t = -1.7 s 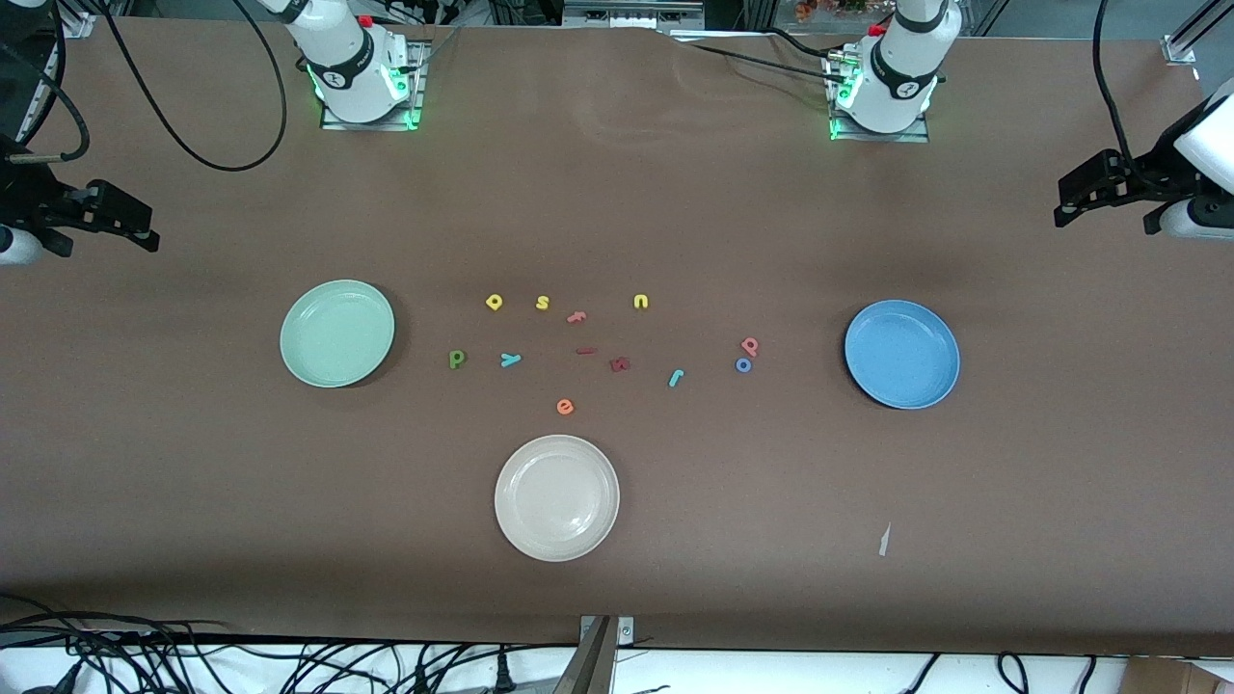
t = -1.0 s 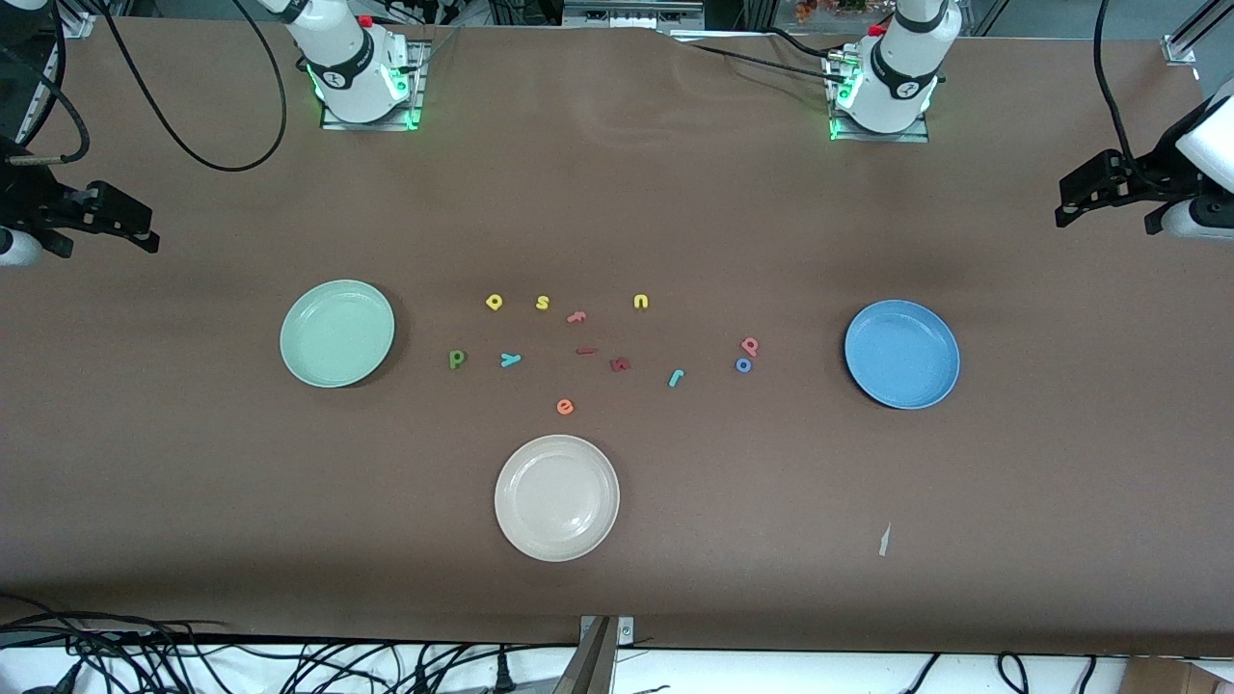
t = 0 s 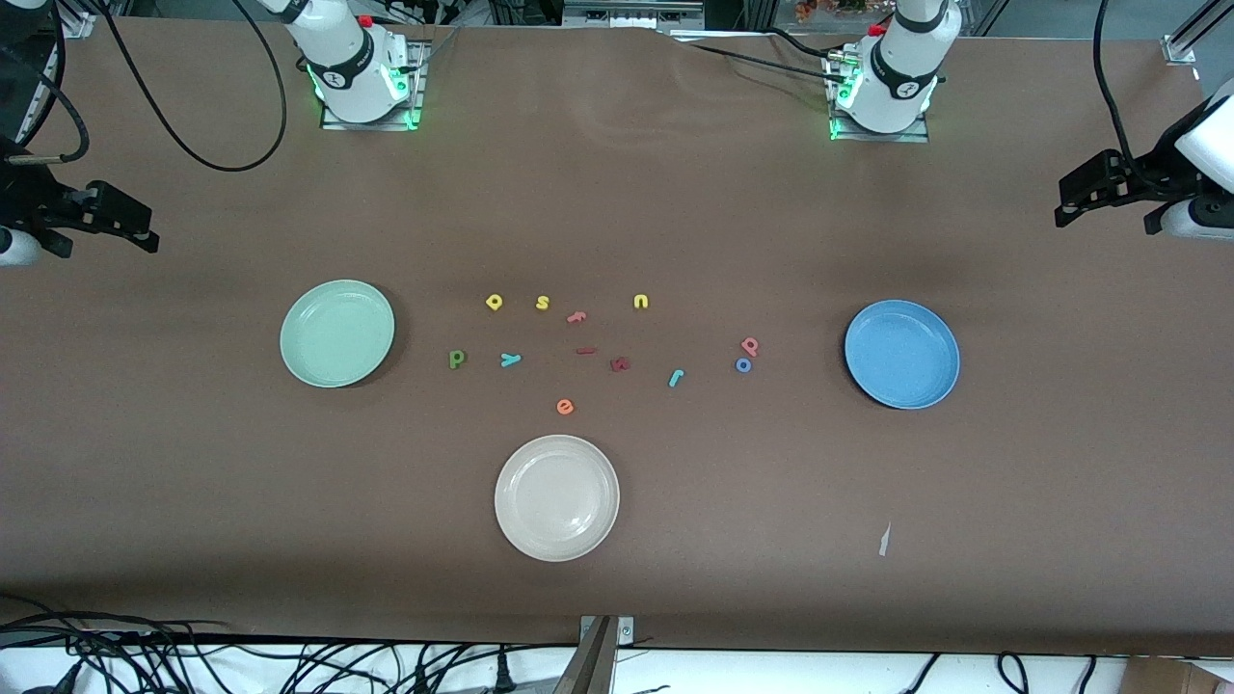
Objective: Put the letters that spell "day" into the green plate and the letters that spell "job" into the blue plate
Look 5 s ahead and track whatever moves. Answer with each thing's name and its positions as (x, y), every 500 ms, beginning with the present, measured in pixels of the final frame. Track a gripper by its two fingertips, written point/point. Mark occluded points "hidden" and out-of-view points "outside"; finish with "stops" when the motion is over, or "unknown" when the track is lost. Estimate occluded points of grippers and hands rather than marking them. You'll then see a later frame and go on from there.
robot's left gripper: (1059, 218)/(1142, 225) (1058, 218)/(1140, 225) (1058, 218)/(1140, 225) (1057, 218)/(1140, 225) (1056, 218)/(1139, 225) (1047, 217)/(1130, 225) (1028, 211)/(1110, 222) (1022, 206)/(1101, 218) (1005, 216)/(1082, 228) (969, 240)/(1044, 256) (883, 287)/(949, 305)
robot's right gripper: (72, 249)/(152, 245) (73, 250)/(152, 245) (73, 250)/(152, 246) (73, 250)/(152, 246) (73, 250)/(152, 246) (73, 250)/(152, 246) (73, 250)/(152, 246) (73, 250)/(152, 246) (85, 250)/(162, 245) (221, 294)/(285, 283) (357, 362)/(410, 359)

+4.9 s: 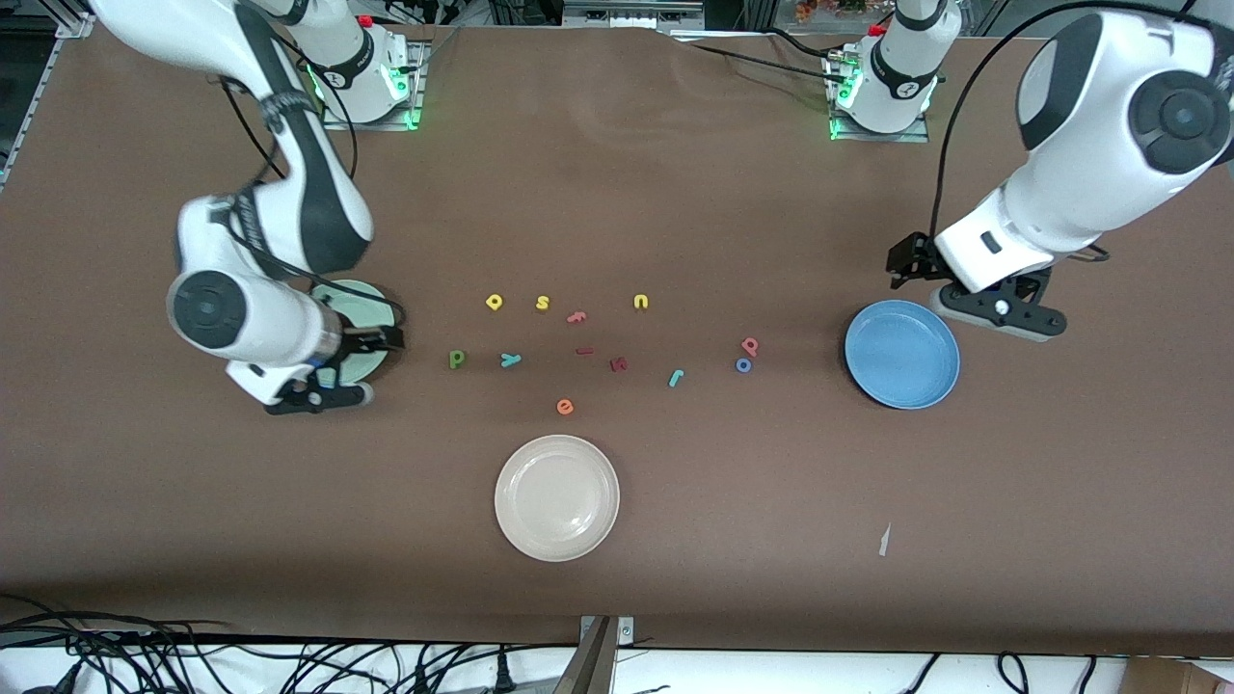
green letter d: (457, 359) (457, 359) (457, 359) (457, 359) (457, 359) (447, 362) hidden hidden hidden (359, 337) (359, 337)
robot's left gripper: (894, 282)/(962, 300) (794, 312)/(854, 334) (701, 324)/(752, 351) (672, 341)/(715, 368) (666, 362)/(711, 389) (654, 369)/(694, 395) (649, 367)/(685, 390) (659, 370)/(686, 387) (668, 376)/(678, 383) (702, 383)/(708, 386) (804, 376)/(811, 378)
robot's right gripper: (339, 354)/(393, 348) (422, 369)/(463, 374) (427, 354)/(465, 360) (436, 355)/(464, 359) (449, 357)/(463, 359) (427, 361)/(442, 362) (356, 334)/(372, 333) (337, 327)/(355, 325) (378, 329)/(430, 326) (443, 300)/(488, 314) (474, 291)/(509, 305)

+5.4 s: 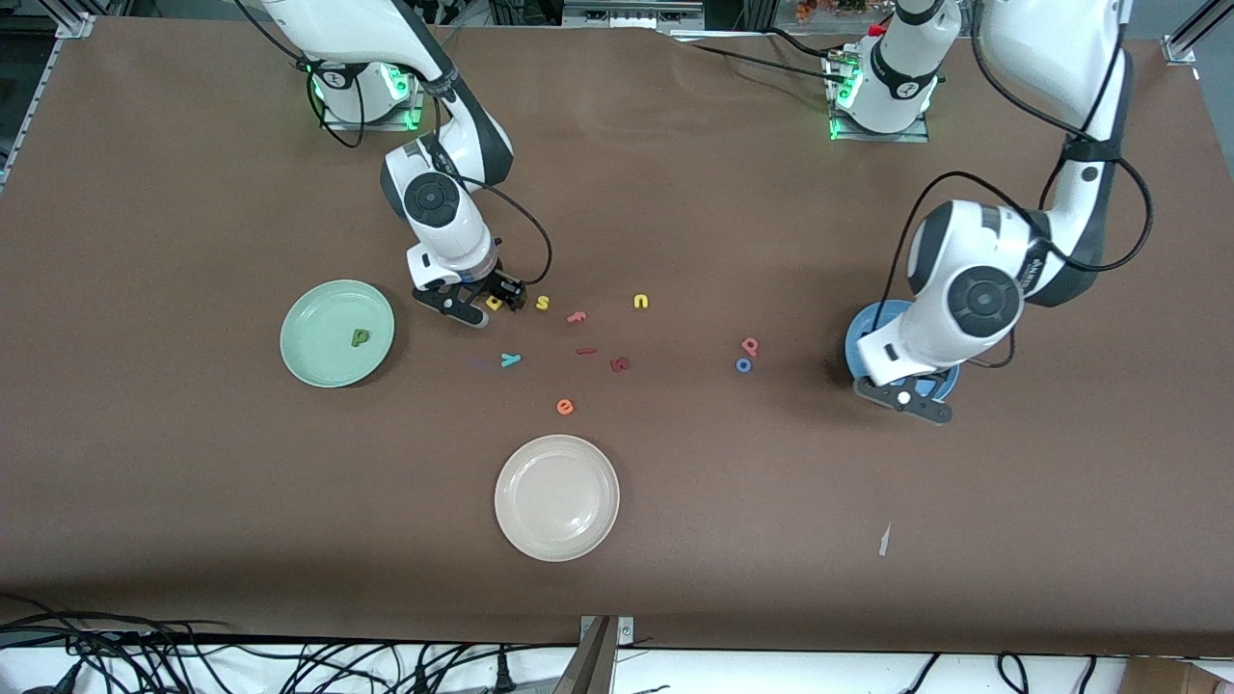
yellow letter a: (494, 301) (492, 304) (451, 316) hidden hidden (337, 324) (337, 324) (337, 324) hidden hidden hidden
robot's left gripper: (885, 365)/(891, 368) (900, 349)/(905, 352) (891, 346)/(912, 357) (846, 339)/(872, 354) (781, 346)/(817, 373) (732, 342)/(774, 370) (722, 349)/(763, 376) (721, 353)/(759, 378) (725, 355)/(757, 376) (736, 364)/(749, 373) (749, 366)/(762, 374)
robot's right gripper: (480, 293)/(513, 307) (487, 300)/(502, 307) (447, 311)/(460, 316) (336, 319)/(354, 321) (361, 324)/(413, 327) (447, 353)/(497, 358) (499, 357)/(533, 358) (494, 359)/(527, 360) (496, 363)/(515, 364) (432, 354)/(451, 353) (315, 309)/(347, 307)

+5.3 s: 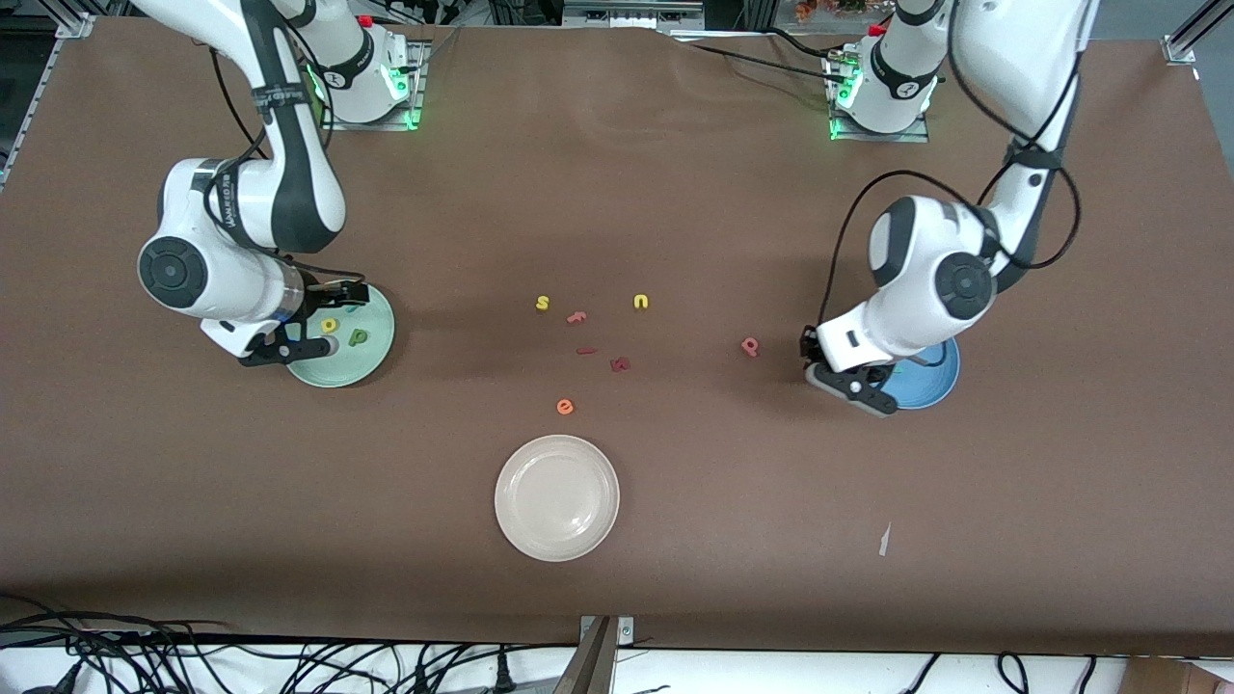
robot's left gripper: (809, 364)/(824, 372) (874, 335)/(890, 342) (869, 330)/(901, 345) (781, 323)/(813, 339) (739, 336)/(769, 352) (731, 336)/(761, 351) (731, 336)/(761, 351) (734, 337)/(760, 350) (740, 342)/(754, 349) (798, 353)/(813, 360) (868, 337)/(884, 344)
robot's right gripper: (306, 307)/(359, 300) (300, 319)/(360, 310) (208, 306)/(275, 297) (121, 249)/(195, 241) (97, 239)/(173, 232) (91, 231)/(168, 225) (88, 220)/(163, 216) (92, 216)/(166, 217) (96, 216)/(171, 217) (104, 217)/(179, 217) (110, 218)/(185, 217)

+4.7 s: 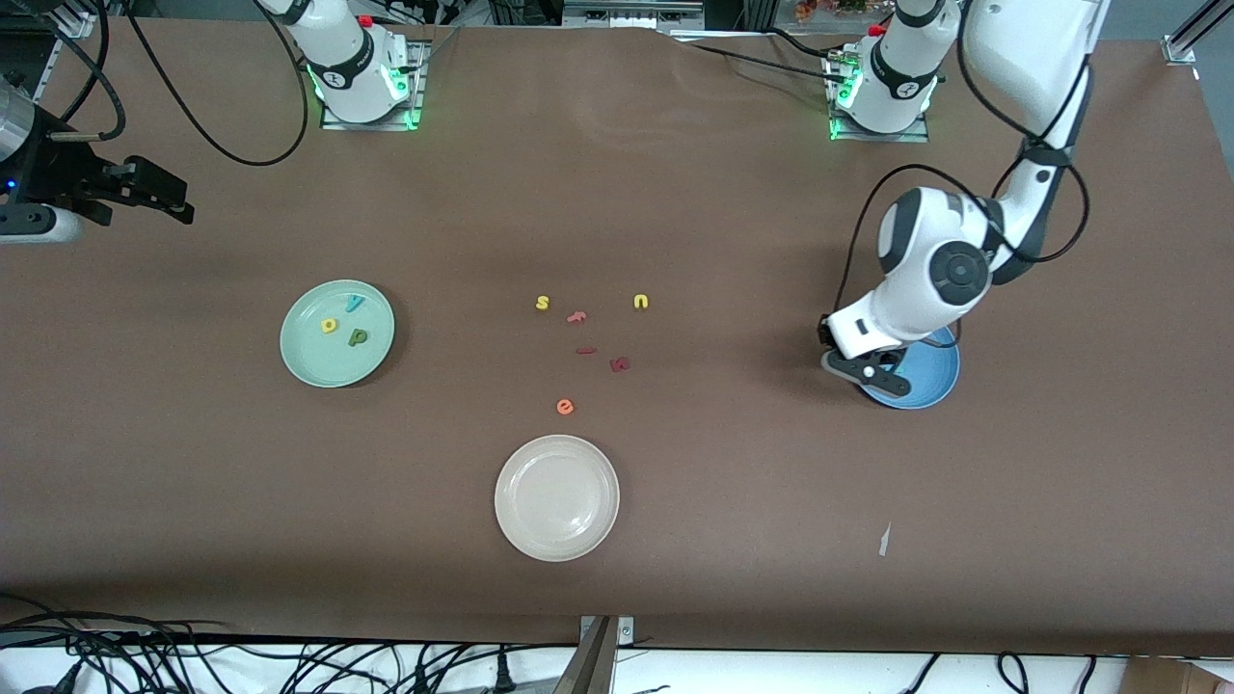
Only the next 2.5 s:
robot's left gripper: (829, 350)/(844, 357) (868, 333)/(891, 343) (890, 310)/(942, 329) (942, 244)/(1005, 267) (1030, 184)/(1110, 201) (1037, 203)/(1116, 205)

